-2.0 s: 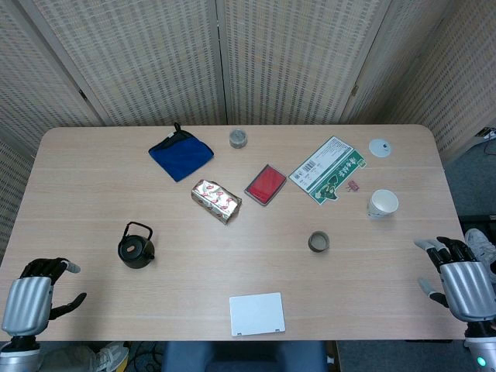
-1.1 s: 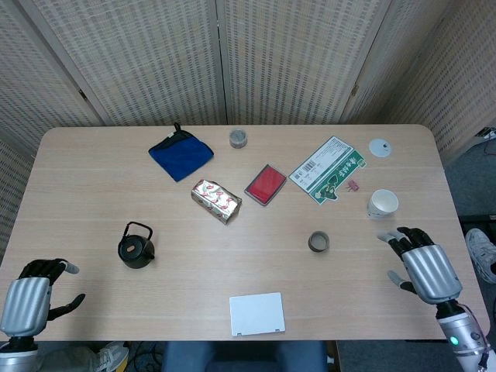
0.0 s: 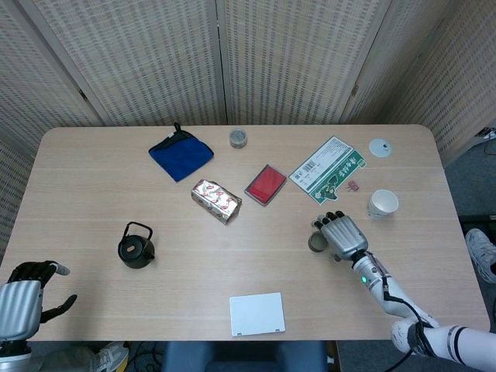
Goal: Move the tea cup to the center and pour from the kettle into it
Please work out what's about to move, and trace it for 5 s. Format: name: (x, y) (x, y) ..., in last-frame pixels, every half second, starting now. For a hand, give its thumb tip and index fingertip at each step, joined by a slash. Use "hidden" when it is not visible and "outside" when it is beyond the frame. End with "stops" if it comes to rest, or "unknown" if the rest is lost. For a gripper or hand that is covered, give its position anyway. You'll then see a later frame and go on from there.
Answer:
small dark tea cup: (319, 242) (319, 242) (315, 242) (295, 242) (258, 243) (233, 246) (220, 248) stops
left robot hand: (76, 295)/(69, 273) (74, 296)/(66, 273) (72, 296)/(64, 273) (69, 296)/(61, 273) (67, 296)/(59, 274) (67, 297)/(59, 275) (66, 298)/(57, 276) (64, 299)/(55, 276) (63, 300)/(54, 277) (64, 297)/(56, 274) (71, 289)/(64, 266)
right robot hand: (332, 257)/(312, 223) (326, 254)/(309, 223) (322, 253)/(306, 225) (303, 254)/(286, 225) (266, 255)/(247, 228) (240, 257)/(219, 231) (225, 258)/(204, 234) (222, 257)/(203, 234) (223, 257)/(202, 230) (241, 251)/(217, 218) (298, 241)/(276, 202)

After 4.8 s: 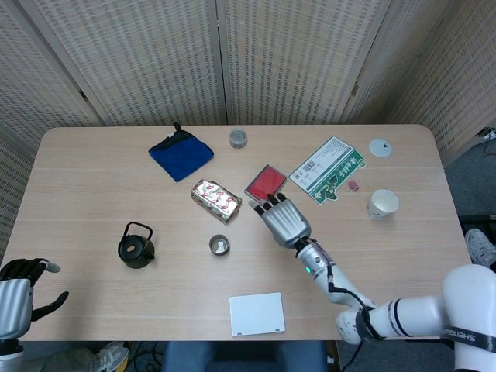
left robot hand: (67, 293)/(60, 270) (79, 281)/(71, 259) (104, 268)/(98, 239) (128, 243)/(122, 221) (145, 226)/(136, 212) (156, 227)/(143, 216) (159, 232)/(145, 224) (155, 239)/(141, 231) (146, 251)/(133, 240) (146, 260)/(129, 250) (122, 279)/(135, 241)
right robot hand: (275, 241)/(250, 202) (344, 241)/(329, 202) (391, 257)/(385, 216) (405, 258)/(401, 216) (411, 256)/(408, 214) stops

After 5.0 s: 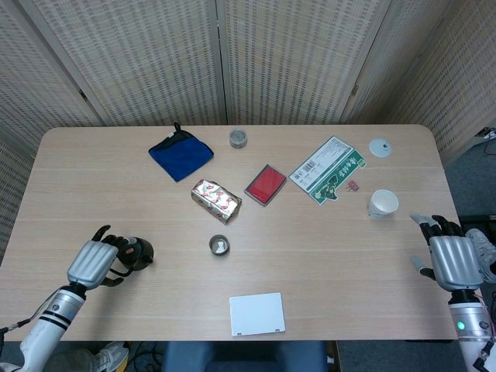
black kettle: (134, 255) (134, 255) (139, 248) stops
left robot hand: (122, 279)/(135, 241) (117, 276)/(131, 239) (122, 267)/(136, 230) (119, 264)/(130, 226) (123, 273)/(129, 245) (128, 276)/(133, 250) (131, 278)/(136, 250) (129, 280)/(134, 253) (130, 282)/(134, 255) (131, 286)/(135, 257) (132, 289)/(135, 259)
right robot hand: (412, 257)/(411, 215) (413, 258)/(412, 215) (416, 259)/(415, 216) (419, 252)/(418, 208) (420, 245)/(420, 200) (423, 245)/(423, 200) (425, 246)/(425, 202) stops

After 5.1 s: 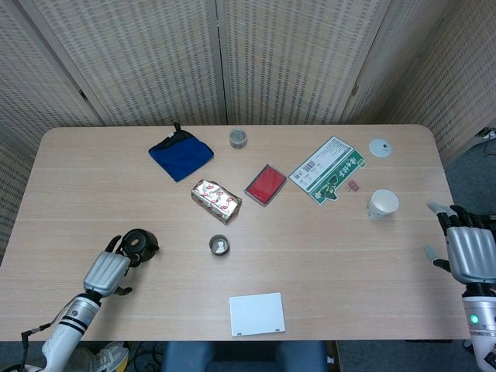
black kettle: (139, 246) (137, 252) (135, 254) (130, 253) (125, 246) (123, 244) (131, 248) (144, 248) (157, 243) (172, 238) (187, 235)
left robot hand: (132, 289)/(135, 260) (144, 273)/(131, 255) (150, 258)/(129, 252) (147, 244)/(126, 246) (143, 237)/(122, 239) (139, 232)/(120, 237) (147, 238)/(129, 242) (160, 241)/(145, 243) (175, 238)/(162, 239) (191, 235)/(180, 236) (206, 236)/(196, 236)
right robot hand: (425, 246)/(428, 203) (427, 245)/(430, 201) (428, 245)/(431, 200) (428, 245)/(432, 200) (430, 246)/(436, 201) (433, 246)/(438, 202) (435, 248)/(440, 202) (437, 248)/(443, 203) (440, 247)/(447, 202) (442, 248)/(451, 202) (445, 248)/(454, 202)

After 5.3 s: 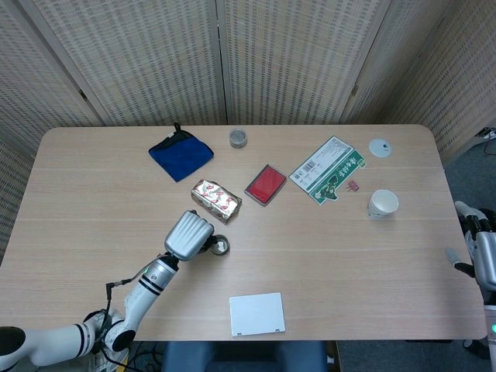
black kettle: (195, 234) (197, 229) (196, 226) (195, 225) (194, 224) (194, 225) (198, 227) (199, 229) (184, 229) (163, 232) (154, 238)
left robot hand: (214, 238)/(205, 237) (216, 241)/(208, 236) (214, 242)/(207, 236) (214, 242)/(207, 236) (214, 242)/(207, 236) (213, 242)/(206, 236) (217, 239)/(208, 234) (214, 229)/(202, 230) (196, 222)/(180, 226) (176, 221)/(158, 227) (166, 224)/(150, 230)

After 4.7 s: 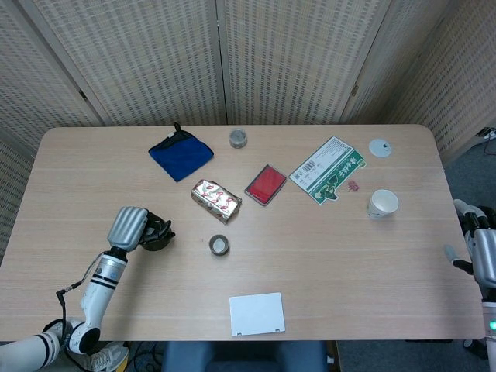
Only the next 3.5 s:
left robot hand: (170, 222)/(152, 229) (164, 225)/(148, 232) (163, 228)/(146, 234) (165, 234)/(147, 237) (166, 238)/(152, 231) (159, 235)/(152, 220) (139, 240)/(130, 220) (126, 245)/(113, 222)
right robot hand: (446, 246)/(454, 201) (445, 246)/(453, 201) (445, 246)/(453, 201) (445, 246)/(454, 201) (446, 247)/(455, 202) (448, 248)/(457, 202) (442, 251)/(448, 206) (438, 253)/(442, 208)

